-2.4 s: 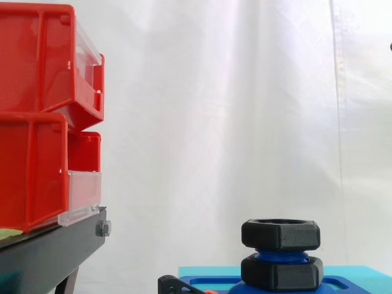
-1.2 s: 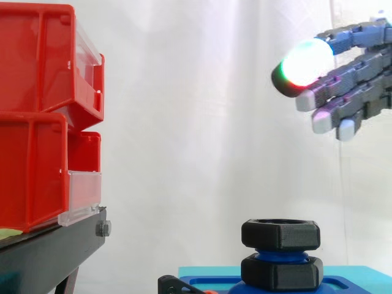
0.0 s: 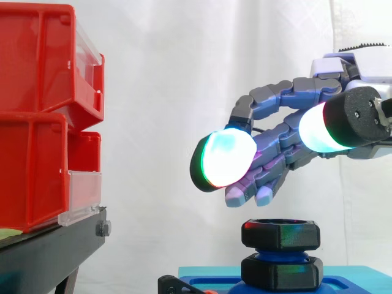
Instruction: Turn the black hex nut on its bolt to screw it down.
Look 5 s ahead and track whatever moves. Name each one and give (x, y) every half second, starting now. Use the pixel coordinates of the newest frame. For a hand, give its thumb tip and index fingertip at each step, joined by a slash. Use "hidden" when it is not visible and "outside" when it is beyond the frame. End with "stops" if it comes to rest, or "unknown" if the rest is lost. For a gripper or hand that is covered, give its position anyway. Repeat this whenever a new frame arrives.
robot hand with glowing fingertips: (304, 129)/(211, 178) (285, 159)/(195, 196) (280, 179)/(197, 212) (279, 190)/(203, 236) (268, 181)/(197, 246) (273, 184)/(215, 256) (280, 188)/(233, 263) (279, 187)/(237, 260) (266, 185)/(223, 245) (260, 163)/(225, 221) (259, 150)/(218, 220)

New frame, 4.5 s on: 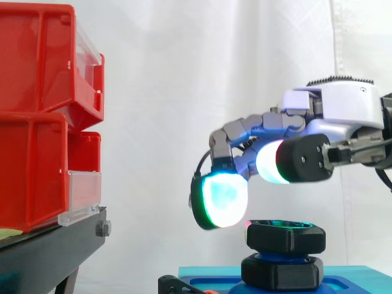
robot hand with glowing fingertips: (260, 163)/(225, 221) (259, 150)/(218, 220) (257, 136)/(210, 220) (255, 154)/(205, 236) (250, 187)/(209, 256) (245, 179)/(221, 247) (246, 181)/(230, 243) (255, 181)/(235, 235) (257, 161)/(236, 209) (243, 128)/(200, 192) (238, 141)/(183, 214)

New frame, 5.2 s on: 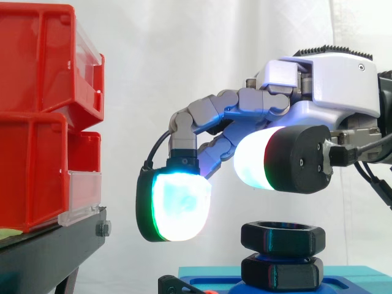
robot hand with glowing fingertips: (238, 159)/(180, 233) (252, 191)/(224, 257) (257, 185)/(235, 244) (264, 174)/(238, 227) (256, 150)/(211, 208) (251, 161)/(197, 229) (258, 184)/(217, 255) (261, 188)/(229, 250) (265, 185)/(231, 237) (268, 164)/(239, 215) (247, 124)/(208, 193)

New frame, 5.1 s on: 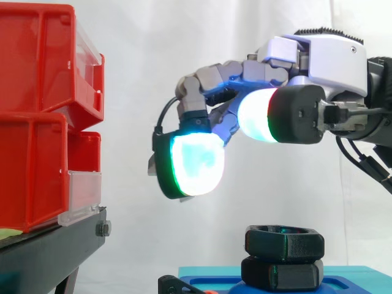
robot hand with glowing fingertips: (242, 115)/(200, 189) (249, 142)/(208, 220) (255, 170)/(216, 251) (256, 173)/(226, 247) (265, 180)/(234, 239) (269, 154)/(235, 210) (252, 108)/(193, 184) (262, 143)/(189, 226) (282, 183)/(231, 264) (292, 203)/(260, 280) (281, 193)/(249, 265)

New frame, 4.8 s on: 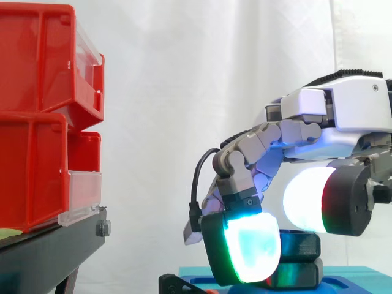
robot hand with glowing fingertips: (288, 200)/(258, 274) (271, 183)/(236, 251) (266, 170)/(227, 232) (261, 156)/(217, 213) (256, 171)/(201, 230) (267, 179)/(198, 244) (276, 186)/(205, 253) (278, 190)/(222, 250) (276, 188)/(227, 242) (275, 167)/(222, 218) (274, 130)/(195, 188)

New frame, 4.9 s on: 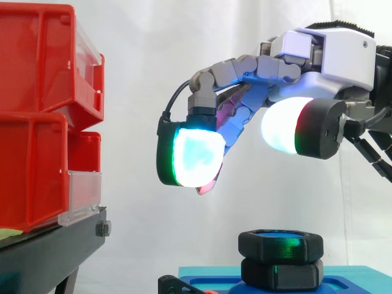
robot hand with glowing fingertips: (265, 124)/(196, 181) (310, 155)/(193, 216) (333, 197)/(195, 236) (342, 247)/(199, 245) (338, 279)/(203, 252) (325, 286)/(210, 255) (327, 288)/(221, 256) (328, 292)/(224, 260) (328, 287)/(225, 258) (330, 226)/(219, 210) (365, 151)/(256, 156)

